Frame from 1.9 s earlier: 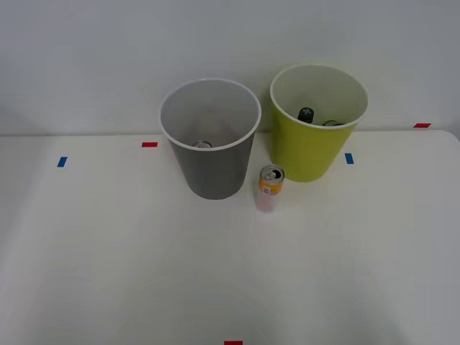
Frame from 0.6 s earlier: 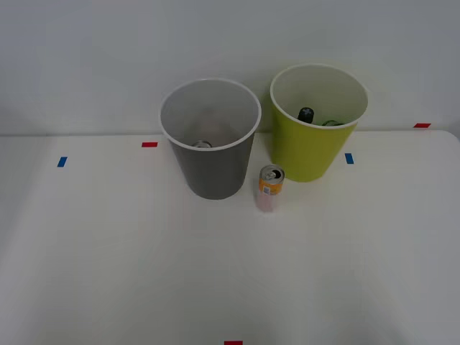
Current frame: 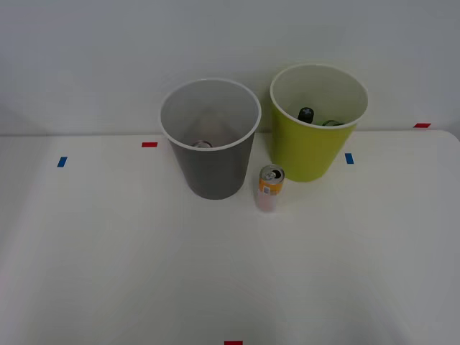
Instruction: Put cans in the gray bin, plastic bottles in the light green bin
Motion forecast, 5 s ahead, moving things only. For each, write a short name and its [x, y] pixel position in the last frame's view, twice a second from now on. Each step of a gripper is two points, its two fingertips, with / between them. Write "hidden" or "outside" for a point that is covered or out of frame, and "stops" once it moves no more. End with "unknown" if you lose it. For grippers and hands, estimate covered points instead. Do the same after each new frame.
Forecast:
robot's right gripper: outside outside outside outside outside [315, 309]/[364, 288] [284, 256]/[328, 238] [269, 221]/[311, 205] [253, 204]/[293, 189] [238, 190]/[277, 176] [242, 188]/[281, 174]

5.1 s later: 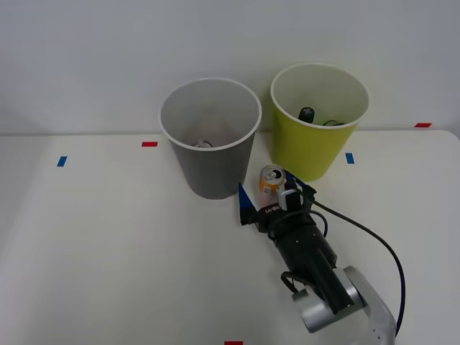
orange and pink can: [270, 189] [268, 188] [268, 187] [275, 192] [286, 188] [285, 142] [283, 96] [242, 62] [211, 54] [205, 56] [204, 83]
robot's right gripper: [243, 187]/[282, 173] [251, 182]/[274, 175] [263, 177]/[264, 177] [267, 181]/[268, 181] [287, 192]/[288, 191] [302, 144]/[303, 144] [276, 80]/[277, 79] [225, 45]/[226, 45] [203, 43]/[204, 43] [195, 47]/[202, 45] [181, 47]/[209, 41]

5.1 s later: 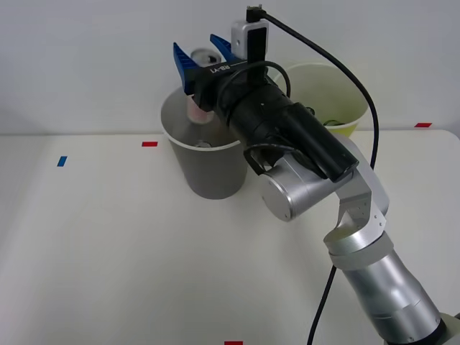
robot's right gripper: [178, 48]/[211, 41] [167, 50]/[220, 40] [178, 52]/[230, 43] [230, 100]/[279, 93] [283, 161]/[332, 154] [336, 235]/[393, 231] [357, 284]/[415, 284] [364, 318]/[418, 315] [370, 329]/[422, 320] [372, 329]/[424, 317] [374, 329]/[427, 315]

